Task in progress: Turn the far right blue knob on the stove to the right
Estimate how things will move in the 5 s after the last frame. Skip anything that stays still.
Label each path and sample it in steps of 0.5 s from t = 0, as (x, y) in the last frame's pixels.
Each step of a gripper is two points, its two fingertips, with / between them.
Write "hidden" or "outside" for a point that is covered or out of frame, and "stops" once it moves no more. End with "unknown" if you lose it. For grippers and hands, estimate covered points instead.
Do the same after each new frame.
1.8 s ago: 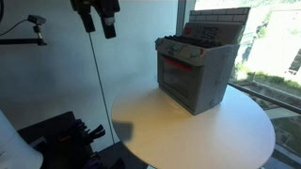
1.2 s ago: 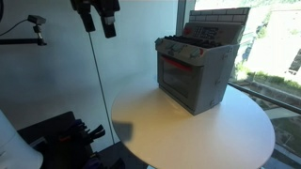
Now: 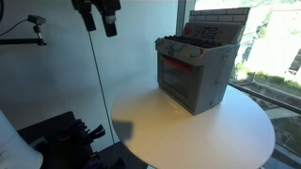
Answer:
gripper: (111, 37)/(92, 32) (125, 25)/(105, 24) (148, 17)/(129, 18) (171, 15)/(150, 17) (177, 17)/(156, 19) (179, 16)/(158, 18) (189, 15)/(167, 19) (197, 21)/(177, 22) (201, 31)/(181, 30) (204, 40)/(185, 38) (203, 42)/(185, 39)

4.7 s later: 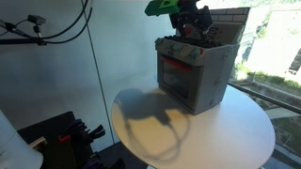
gripper: (204, 40)/(185, 38) (204, 43)/(185, 41) (203, 45)/(185, 42) (203, 46)/(185, 43) (203, 47)/(187, 44) (202, 48)/(189, 46) (202, 49)/(190, 47) (197, 49)/(194, 48) stops

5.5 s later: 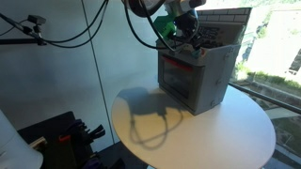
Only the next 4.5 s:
gripper: (198, 49)/(196, 48) (198, 49)/(197, 48) (197, 49)/(196, 48) (200, 51)/(196, 46) (198, 53)/(189, 43) (189, 50)/(178, 43) (179, 48)/(167, 41) (170, 41)/(157, 36) (159, 31)/(146, 27) (147, 24)/(135, 22)

